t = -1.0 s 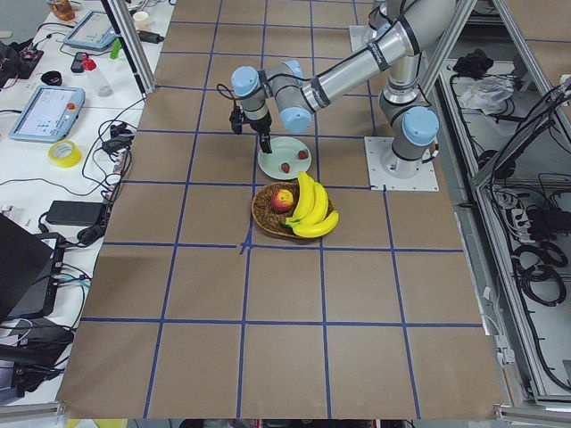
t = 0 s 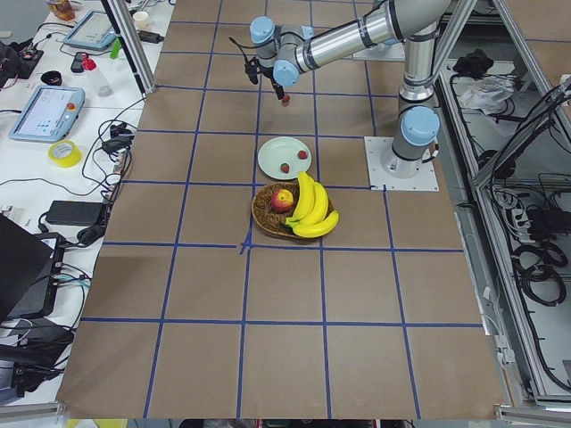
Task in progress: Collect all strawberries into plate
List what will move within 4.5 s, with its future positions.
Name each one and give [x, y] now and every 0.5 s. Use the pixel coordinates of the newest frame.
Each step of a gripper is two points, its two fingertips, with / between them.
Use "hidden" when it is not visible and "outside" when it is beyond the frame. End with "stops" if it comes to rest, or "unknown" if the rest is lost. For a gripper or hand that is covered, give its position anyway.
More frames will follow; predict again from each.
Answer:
red strawberry: [285, 100] [285, 100] [285, 100] [274, 103] [263, 106] [264, 119] [272, 140] [282, 148] [292, 149] [295, 150]
robot's left gripper: [281, 100]/[274, 83] [288, 102]/[280, 87] [290, 105]/[284, 93] [284, 100]/[281, 95] [264, 102]/[262, 97] [270, 133]/[269, 127] [279, 151]/[279, 145] [267, 149]/[266, 137] [254, 129]/[252, 111] [260, 100]/[259, 81]

